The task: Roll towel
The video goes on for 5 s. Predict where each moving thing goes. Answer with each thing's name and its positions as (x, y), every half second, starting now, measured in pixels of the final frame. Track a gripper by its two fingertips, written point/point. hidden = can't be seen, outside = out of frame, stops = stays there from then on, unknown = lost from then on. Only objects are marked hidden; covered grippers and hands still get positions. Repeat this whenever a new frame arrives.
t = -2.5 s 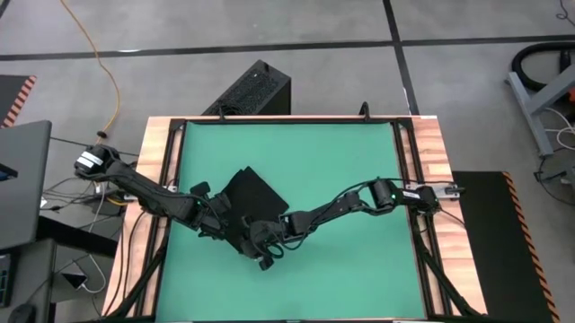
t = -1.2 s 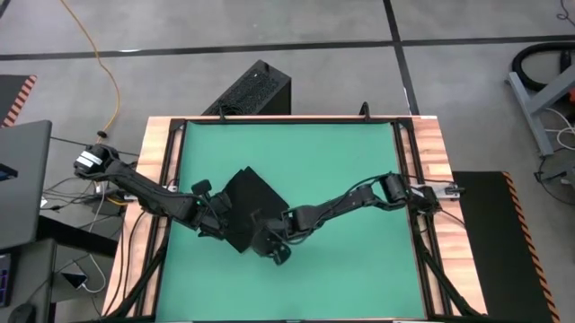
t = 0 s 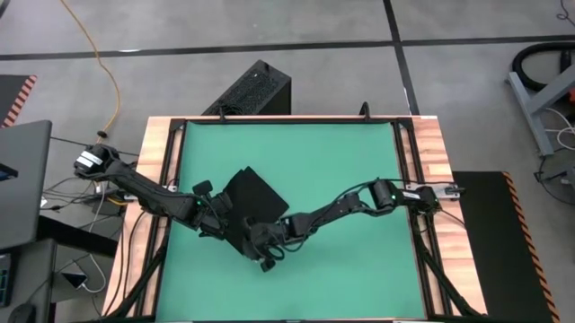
black towel: (246, 209) (247, 208) (248, 209) (250, 216) (251, 222) (253, 227) (252, 230) (248, 235) (244, 239) (242, 229) (256, 175)
robot's left gripper: (225, 206)/(225, 206) (225, 206)/(225, 206) (230, 212)/(230, 212) (222, 221)/(222, 221) (216, 228)/(216, 228) (221, 237)/(221, 237) (220, 243)/(221, 244) (220, 253)/(220, 254) (215, 261)/(216, 262) (206, 257)/(207, 259) (207, 247)/(208, 249)
robot's right gripper: (241, 256)/(237, 246) (241, 250)/(239, 246) (240, 246)/(240, 245) (244, 255)/(244, 255) (245, 256)/(245, 256) (249, 251)/(249, 250) (250, 237)/(250, 236) (250, 236)/(250, 235) (249, 225)/(249, 224) (252, 212)/(252, 212) (263, 148)/(262, 147)

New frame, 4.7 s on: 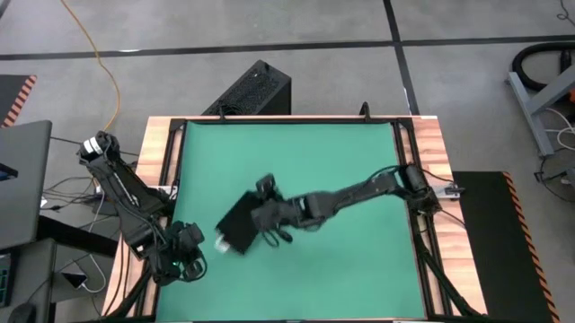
black towel: (242, 222) (266, 144) (287, 189) (287, 197) (287, 197) (287, 197) (287, 197) (286, 197) (284, 196) (280, 193) (277, 186)
robot's left gripper: (203, 255)/(204, 256) (209, 244)/(210, 246) (219, 230)/(220, 232) (228, 222)/(229, 224) (261, 233)/(261, 235) (269, 236)/(269, 238) (263, 230)/(263, 240) (266, 227)/(265, 238) (262, 221)/(262, 227) (259, 219)/(259, 219) (250, 185)/(250, 185)
robot's right gripper: (255, 193)/(255, 192) (272, 125)/(272, 125) (264, 198)/(264, 197) (270, 230)/(268, 223) (307, 229)/(305, 219) (319, 223)/(317, 213) (319, 223)/(318, 214) (318, 224)/(317, 214) (318, 220)/(317, 216) (312, 212)/(312, 212) (309, 186)/(309, 185)

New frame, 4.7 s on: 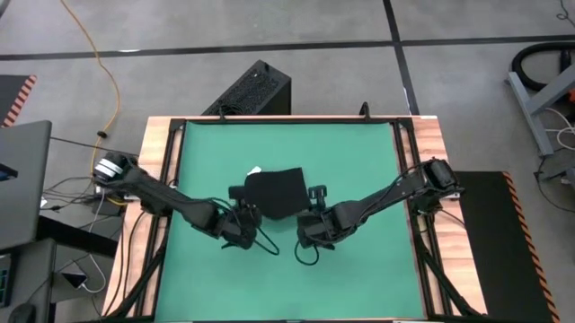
black towel: (277, 193) (277, 176) (279, 157) (279, 186) (279, 193) (279, 200) stops
robot's left gripper: (257, 211)/(257, 211) (248, 166)/(248, 166) (251, 139)/(251, 139) (251, 198)/(251, 198) (254, 238)/(254, 238) (253, 229)/(253, 229) (255, 221)/(255, 221) (255, 216)/(256, 217) (246, 204)/(247, 211) (264, 212)/(264, 213) (256, 208)/(256, 208)
robot's right gripper: (308, 208)/(308, 208) (309, 165)/(309, 165) (314, 144)/(314, 144) (312, 202)/(312, 202) (306, 236)/(306, 236) (304, 226)/(304, 226) (307, 212)/(307, 212) stops

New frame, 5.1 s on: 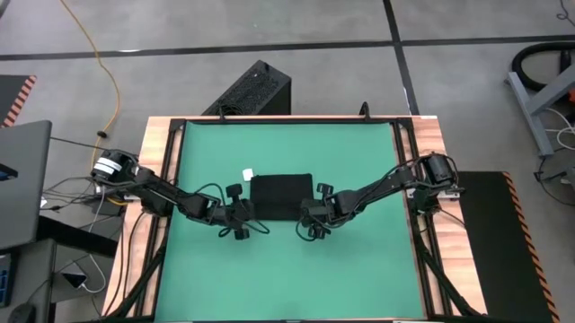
robot's left gripper: (256, 209)/(256, 209) (255, 210)/(255, 210) (255, 213)/(255, 213) (255, 213)/(255, 213) (259, 212)/(259, 212) (254, 211)/(254, 211) (252, 211)/(252, 211) (251, 212)/(251, 212) (249, 210)/(249, 210) (252, 217)/(250, 223) (251, 211)/(248, 223)
robot's right gripper: (309, 212)/(309, 210) (303, 214)/(303, 207) (307, 221)/(305, 215) (323, 213)/(321, 206) (318, 205)/(318, 199) (309, 218)/(307, 211) (309, 222)/(304, 209) (309, 216)/(307, 208) stops

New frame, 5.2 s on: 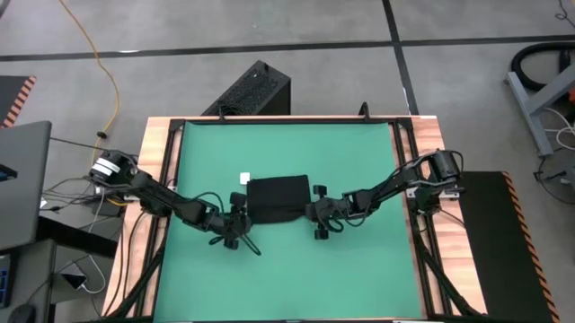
black towel: (278, 199) (281, 197) (284, 195) (285, 189) (286, 184) (285, 192) (284, 197) (283, 194) stops
robot's left gripper: (249, 215)/(247, 223) (251, 219)/(251, 219) (255, 217)/(255, 217) (258, 207)/(258, 207) (259, 201)/(259, 201) (262, 217)/(262, 217) (262, 208)/(262, 208) (260, 204)/(260, 204) (260, 204)/(260, 204) (257, 192)/(258, 198) (268, 205)/(268, 205)
robot's right gripper: (307, 213)/(307, 212) (310, 209)/(310, 209) (308, 206)/(308, 205) (310, 197)/(311, 196) (310, 191)/(311, 190) (312, 208)/(312, 208) (313, 203)/(314, 203) stops

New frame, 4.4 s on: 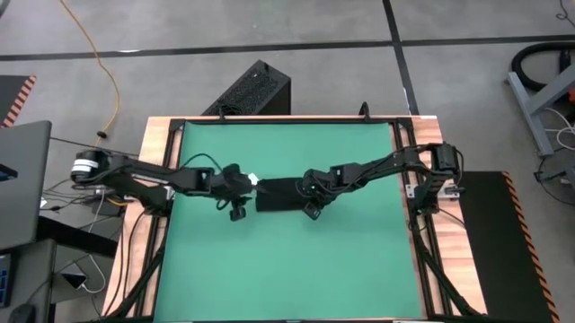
robot's left gripper: (252, 192)/(253, 198) (268, 203)/(268, 203) (266, 204)/(266, 204) (265, 207)/(265, 207) (264, 207)/(264, 207) (263, 209)/(263, 209) (266, 203)/(266, 203) (263, 200)/(263, 200) stops
robot's right gripper: (314, 203)/(314, 203) (313, 203)/(313, 202) (312, 200)/(313, 198) (316, 193)/(318, 188) (307, 196)/(308, 193) (310, 201)/(310, 198) (304, 201)/(305, 197) (303, 199)/(304, 196) (309, 193)/(309, 189) (310, 192)/(310, 185) (304, 206)/(301, 192)

